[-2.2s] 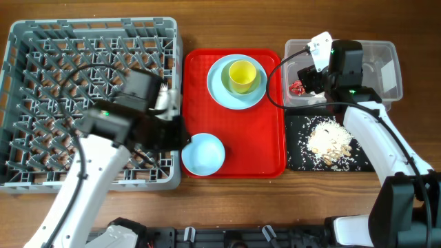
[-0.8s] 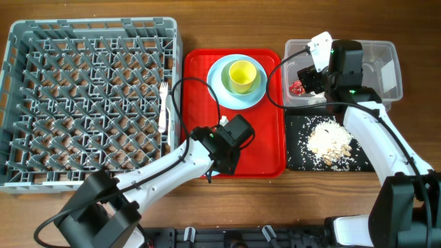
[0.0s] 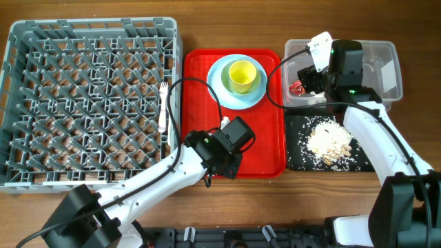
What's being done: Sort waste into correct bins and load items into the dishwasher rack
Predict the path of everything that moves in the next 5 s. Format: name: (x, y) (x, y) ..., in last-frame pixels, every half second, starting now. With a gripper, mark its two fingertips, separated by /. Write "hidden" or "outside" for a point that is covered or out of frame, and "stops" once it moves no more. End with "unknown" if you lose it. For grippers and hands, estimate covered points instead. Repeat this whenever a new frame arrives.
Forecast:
light blue bowl: hidden hidden hidden (205, 147) (206, 112) (195, 83) (167, 64) (144, 49) (145, 59) (148, 65) (148, 65)
robot's left gripper: (224, 163)/(226, 164) (223, 162)/(231, 165) (225, 164)/(229, 166) (224, 167)/(225, 167) (232, 153)/(232, 153) (177, 51)/(177, 51) (155, 41)/(155, 41) (127, 45)/(125, 40) (124, 51)/(117, 35) (125, 57)/(120, 38) (226, 73)/(236, 74)

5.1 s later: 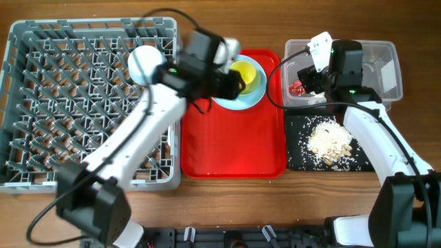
yellow cup: (242, 76) (242, 76) (242, 75) (247, 72) (247, 72) (247, 72) (247, 72) (238, 81) (236, 84) (236, 85) (237, 91)
pale green bowl: (241, 78) (241, 78) (241, 76) (245, 72) (245, 72) (245, 72) (245, 72) (237, 81) (235, 84) (235, 85) (234, 90)
light blue plate: (236, 82) (236, 82) (238, 80) (243, 76) (243, 76) (243, 76) (243, 76) (234, 85) (233, 88) (232, 89) (230, 95)
robot's left gripper: (235, 85)/(243, 86) (216, 109)/(218, 109) (221, 102)/(221, 102) (223, 99)/(223, 99) (226, 94)/(226, 94) (223, 94)/(223, 94) (224, 89)/(224, 89) (220, 102)/(220, 102) (218, 102)/(218, 102) (215, 107)/(215, 107) (216, 114)/(216, 114)

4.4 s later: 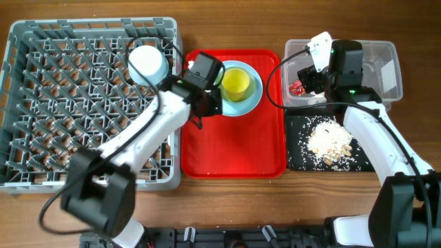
yellow cup: (236, 84) (237, 90) (238, 95) hidden (239, 97) (239, 97) (239, 98) (238, 99) hidden hidden (174, 80)
pale green bowl: (235, 84) (234, 89) (233, 94) hidden (233, 96) stops
light blue plate: (233, 88) (231, 94) (229, 100) stops
robot's left gripper: (210, 107)/(211, 107) (217, 111)/(217, 111) (219, 114)/(219, 114) (224, 87)/(252, 89) (254, 96)/(258, 97) (225, 83)/(232, 83) (244, 96)/(251, 97) (247, 96)/(254, 99) (249, 99)/(250, 99) (245, 88)/(245, 88) (213, 77)/(213, 77)

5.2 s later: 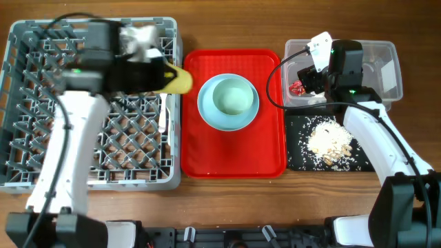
yellow cup: (174, 80) (161, 95) (156, 95) (151, 95) (144, 97) (138, 100) (137, 106) (138, 109) stops
robot's left gripper: (178, 75)/(178, 75) (154, 85)/(154, 85) (142, 85)/(142, 85) (145, 88)/(145, 88) (135, 90)/(135, 90) (131, 110)/(135, 93) (130, 122)/(135, 98) (115, 122)/(126, 97) (121, 94)/(146, 79) (140, 90)/(140, 90) (132, 101)/(132, 101)

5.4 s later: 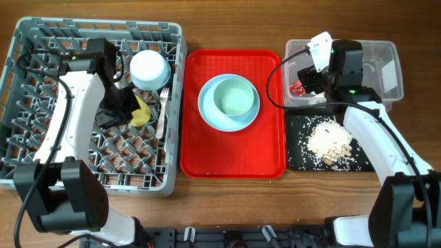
robot's left gripper: (128, 122)/(128, 122) (138, 108)/(148, 105) (163, 107)/(172, 105) (173, 105)/(177, 104) (174, 106)/(177, 105) (175, 109)/(178, 109) (175, 109)/(178, 109) (175, 109)/(178, 109) (177, 109)/(178, 109) (176, 111)/(178, 111) (167, 104)/(177, 104)

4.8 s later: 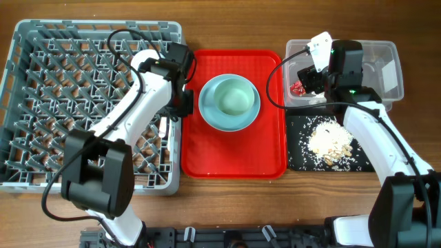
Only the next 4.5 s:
pale green bowl: (234, 96) (234, 96) (234, 96) (234, 96) (234, 96) (232, 97) (228, 99) (225, 101) (210, 79) (150, 45)
robot's left gripper: (173, 113)/(181, 113) (182, 77)/(185, 77) (226, 92)/(234, 92) (252, 93)/(260, 94) (249, 101)/(256, 102) (248, 104)/(252, 104) (245, 104)/(246, 104) (242, 105)/(242, 105) (226, 74)/(226, 74) (142, 24)/(142, 24)

